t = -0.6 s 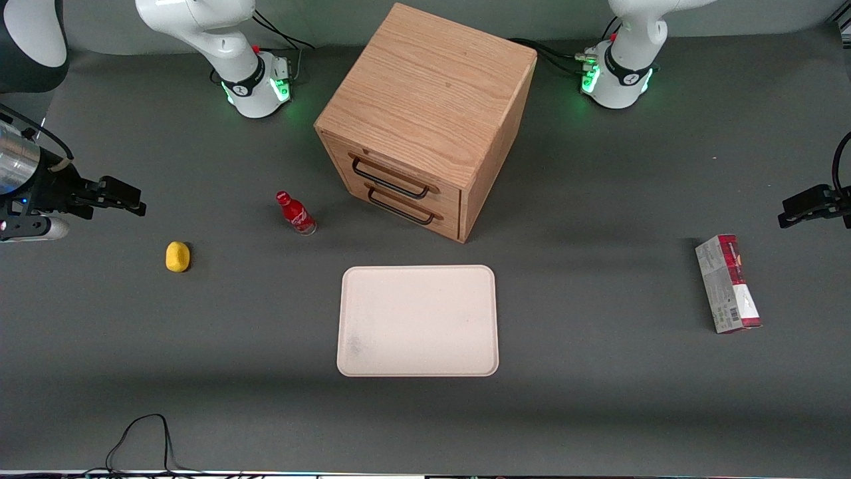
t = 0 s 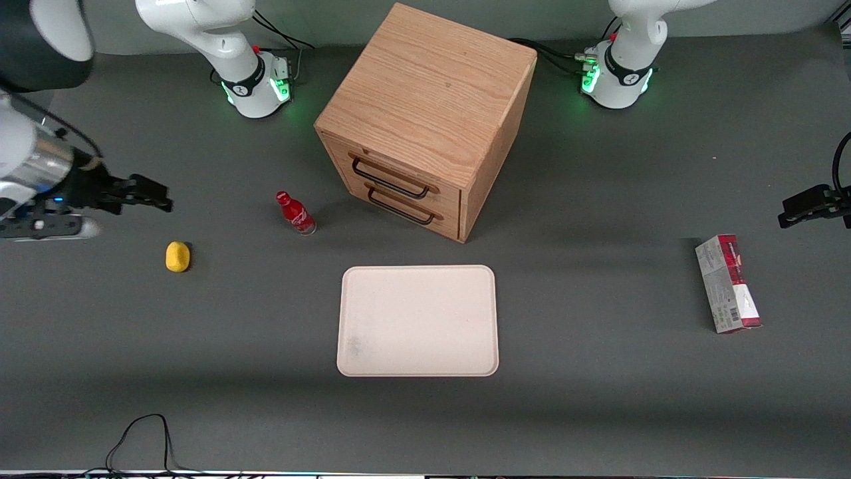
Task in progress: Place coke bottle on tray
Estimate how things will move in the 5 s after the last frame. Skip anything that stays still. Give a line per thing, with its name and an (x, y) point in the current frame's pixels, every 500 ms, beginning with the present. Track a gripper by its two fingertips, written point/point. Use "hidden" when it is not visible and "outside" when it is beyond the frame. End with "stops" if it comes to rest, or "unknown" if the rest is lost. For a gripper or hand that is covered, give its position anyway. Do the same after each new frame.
red coke bottle: (296, 213) (296, 213) (296, 213) (296, 213) (298, 213) (300, 214) (305, 224) (310, 235) (317, 248) (332, 273) (347, 297)
left gripper: (172, 208)/(168, 190) (249, 198)/(250, 184) (300, 193)/(304, 180) (304, 196)/(308, 182) (302, 195)/(306, 183) (299, 193)/(302, 184) (305, 201)/(308, 191) (310, 211)/(314, 199) (318, 224)/(322, 210) (336, 254)/(340, 241) (353, 285)/(357, 271)

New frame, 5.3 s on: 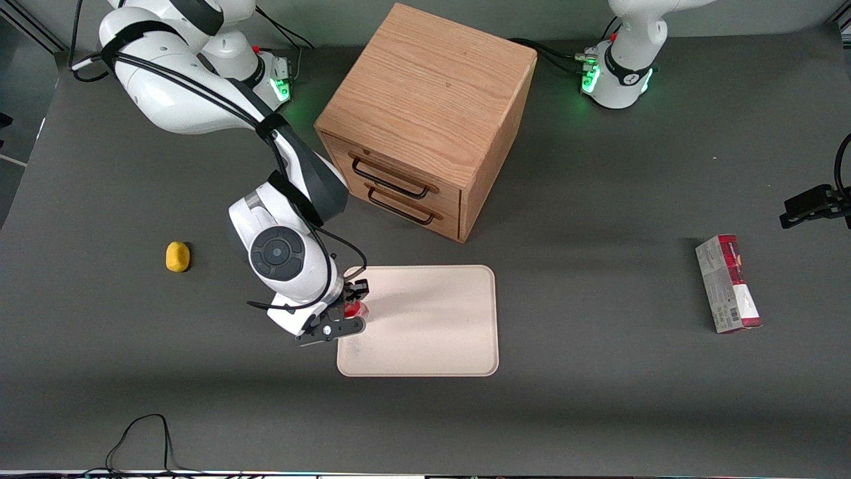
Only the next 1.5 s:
left gripper: (363, 302)/(367, 289) (351, 296)/(355, 282) (340, 289)/(343, 275) (331, 285)/(334, 270)

